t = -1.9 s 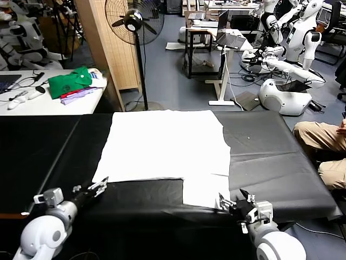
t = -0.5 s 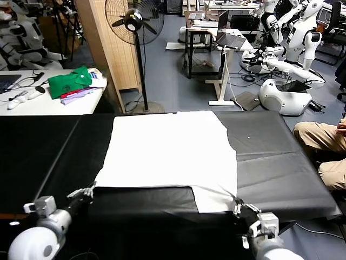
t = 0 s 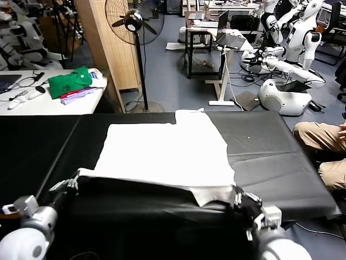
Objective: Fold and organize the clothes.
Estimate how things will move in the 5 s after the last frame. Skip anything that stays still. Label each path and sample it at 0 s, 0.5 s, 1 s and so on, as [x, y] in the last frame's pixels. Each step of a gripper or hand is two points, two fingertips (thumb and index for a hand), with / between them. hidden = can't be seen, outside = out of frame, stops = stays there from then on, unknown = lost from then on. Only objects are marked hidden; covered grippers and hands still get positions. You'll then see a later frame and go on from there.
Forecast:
white printed T-shirt: [167, 153] [165, 151] [165, 151] [165, 151] [165, 151] [163, 158] [162, 167] stops
hand on the left: [344, 122]/[339, 126] [341, 121]/[334, 122] [338, 122]/[330, 123] [339, 125]/[330, 126] [339, 126]/[332, 128] [343, 130]/[335, 132] stops
hand on the right: [339, 132]/[340, 137] [334, 128]/[337, 133] [329, 130]/[331, 133] [330, 133]/[334, 136] [331, 134]/[336, 137] [334, 137]/[339, 139] [334, 137]/[340, 140] [335, 137]/[340, 140] stops
robot's left gripper: [84, 172]/[86, 172] [90, 161]/[92, 161] [87, 161]/[101, 160] [86, 173]/[104, 171] [96, 177]/[98, 177] [91, 186]/[92, 186] [79, 202]/[90, 202] [76, 178]/[98, 177] [86, 146]/[105, 145] [93, 143]/[110, 142] [96, 145]/[111, 144]
robot's right gripper: [228, 172]/[227, 172] [220, 159]/[219, 159] [230, 158]/[214, 164] [230, 176]/[213, 181] [222, 181]/[221, 181] [229, 194]/[227, 194] [239, 195]/[222, 200] [242, 156]/[221, 161] [224, 127]/[207, 130] [212, 123]/[197, 126] [208, 127]/[195, 129]

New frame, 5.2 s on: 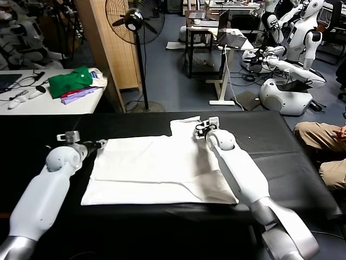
white printed T-shirt: [162, 167] [161, 170] [161, 173] [160, 176] [161, 180] [161, 180] [161, 180] [161, 180] [159, 178] stops
hand on the left: [343, 130]/[337, 133] [339, 132]/[335, 134] [336, 134]/[332, 135] [334, 136]/[331, 137] [338, 136]/[332, 137] [336, 126]/[326, 125] [328, 131]/[317, 129] [322, 134]/[311, 132] stops
hand on the right: [338, 137]/[342, 140] [332, 147]/[334, 152] [326, 156]/[325, 163] [321, 164]/[319, 172] [319, 163]/[318, 168] [322, 159]/[321, 163] [322, 158]/[322, 162] [321, 153]/[319, 157] stops
robot's left gripper: [100, 144]/[109, 144] [102, 141]/[103, 141] [93, 144]/[95, 144] [91, 162]/[93, 162] [91, 178]/[93, 179] [84, 173]/[104, 174] [91, 166]/[109, 163] [98, 166]/[101, 166] [95, 159]/[97, 159] [81, 166]/[99, 163] [89, 181]/[104, 178]
robot's right gripper: [204, 129]/[198, 130] [202, 124]/[201, 124] [214, 130]/[213, 131] [218, 153]/[217, 154] [218, 162]/[216, 163] [233, 159]/[215, 165] [230, 151]/[212, 153] [217, 154]/[214, 154] [219, 154]/[215, 155] [229, 150]/[210, 152] [230, 146]/[210, 148]

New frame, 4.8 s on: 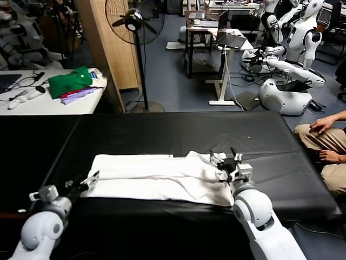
white printed T-shirt: [158, 178] [160, 177] [124, 175] [122, 174] [136, 174] [139, 174] stops
robot's left gripper: [85, 177]/[103, 174] [100, 179]/[104, 179] [67, 171]/[69, 172] [81, 164]/[84, 164] [153, 164]/[155, 164] [164, 164]/[168, 165] [155, 159]/[175, 161] [115, 159]/[136, 160] [106, 163]/[124, 160] [109, 171]/[122, 163] [113, 174]/[122, 167]
robot's right gripper: [228, 148]/[209, 150] [229, 146]/[209, 147] [228, 144]/[208, 145] [230, 147]/[209, 149] [231, 152]/[210, 154] [226, 151]/[206, 153] [205, 148]/[186, 153] [178, 150]/[162, 160] [183, 146]/[165, 154] [202, 136]/[181, 142] [204, 136]/[184, 142]

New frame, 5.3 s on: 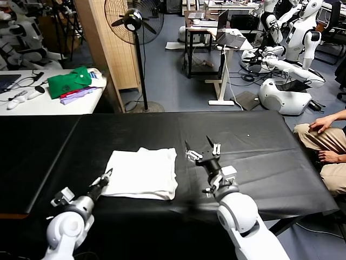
white printed T-shirt: [141, 174] [117, 170] [67, 159] [95, 165] [123, 172] [129, 175] [138, 171] [151, 165] stops
robot's left gripper: [116, 172]/[118, 170] [93, 164]/[95, 164] [47, 145]/[50, 146] [110, 157]/[113, 158] [152, 159]/[169, 169] [135, 156]/[157, 166] [126, 157]/[148, 165] [113, 159]/[135, 166] [97, 175]/[120, 179] [86, 209]/[109, 210] [79, 215]/[103, 216]
robot's right gripper: [204, 137]/[183, 142] [216, 148]/[195, 152] [215, 150]/[195, 155] [216, 155]/[196, 159] [204, 159]/[185, 161] [178, 165]/[160, 168] [167, 158]/[165, 158] [190, 138]/[183, 146] [228, 162]/[207, 169] [243, 198]/[219, 200] [245, 208]/[220, 209]

